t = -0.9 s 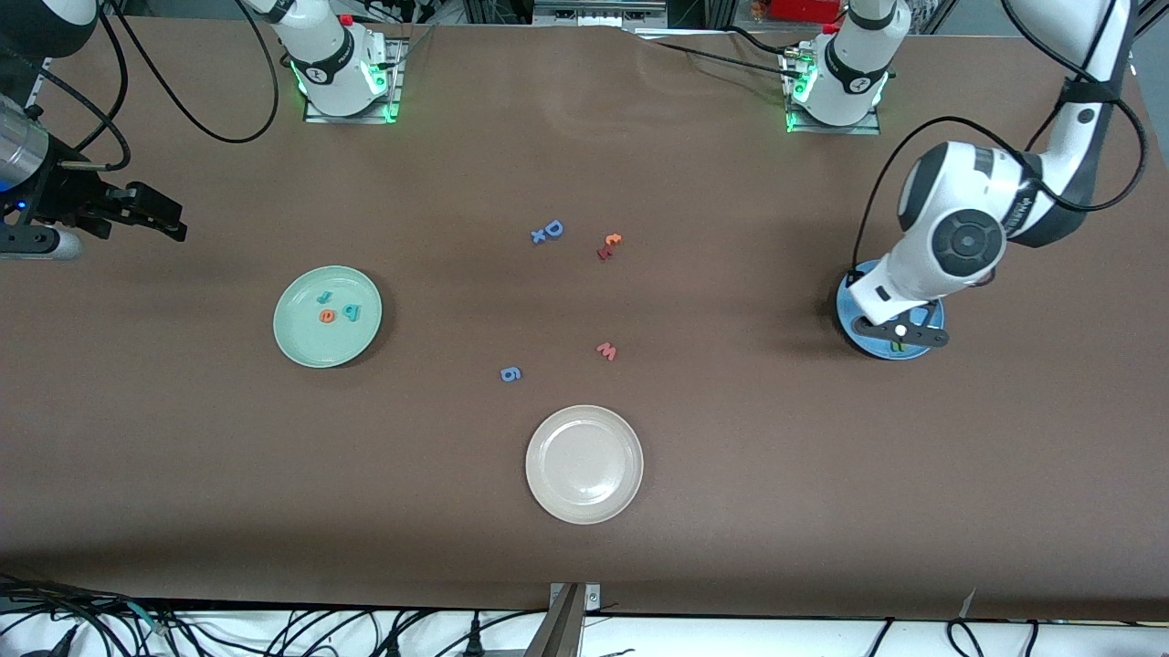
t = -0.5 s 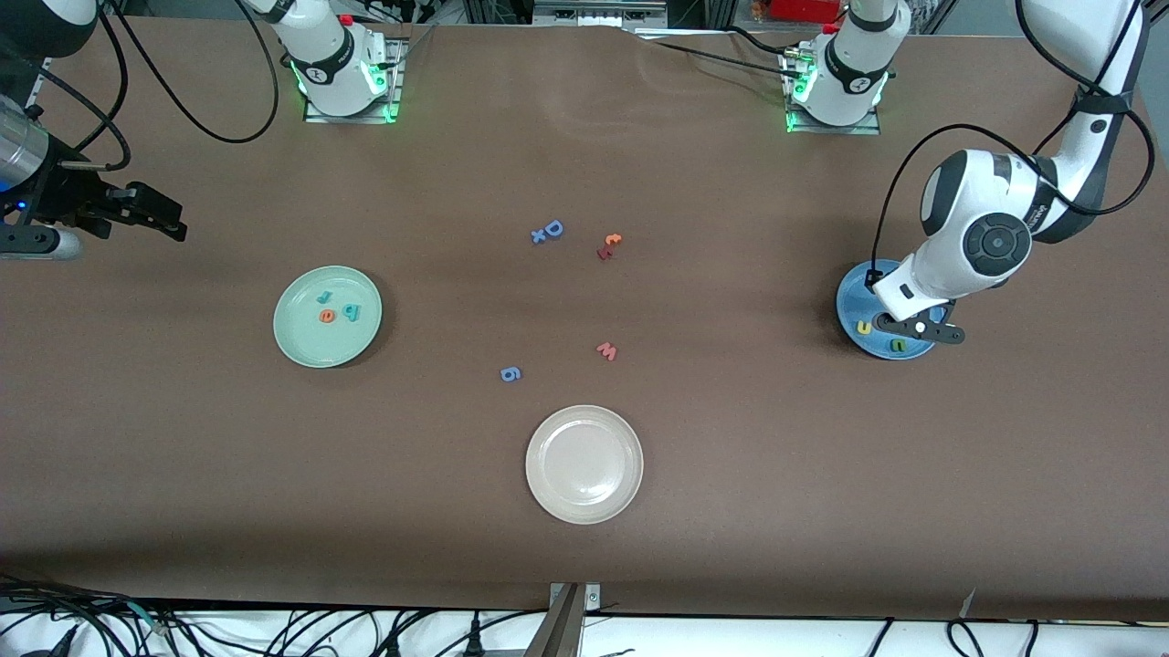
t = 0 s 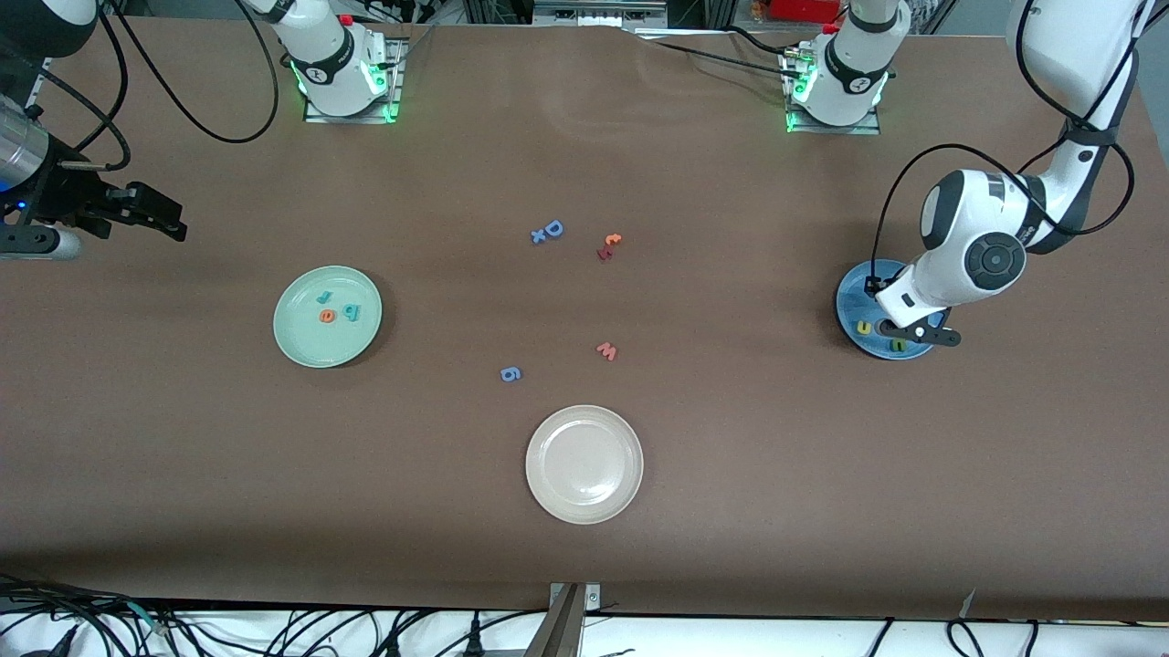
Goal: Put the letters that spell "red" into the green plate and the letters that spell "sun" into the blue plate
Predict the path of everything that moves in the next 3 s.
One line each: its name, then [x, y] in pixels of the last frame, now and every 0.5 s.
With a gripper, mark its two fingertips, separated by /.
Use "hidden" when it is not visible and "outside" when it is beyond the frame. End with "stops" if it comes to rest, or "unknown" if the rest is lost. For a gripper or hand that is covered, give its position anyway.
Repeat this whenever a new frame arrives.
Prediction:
robot's left gripper: [879, 296]/[891, 298] [874, 304]/[910, 310] [912, 306]/[971, 312] [921, 269]/[987, 277] [928, 275]/[996, 285] [962, 250]/[1036, 261] [992, 234]/[1070, 244]

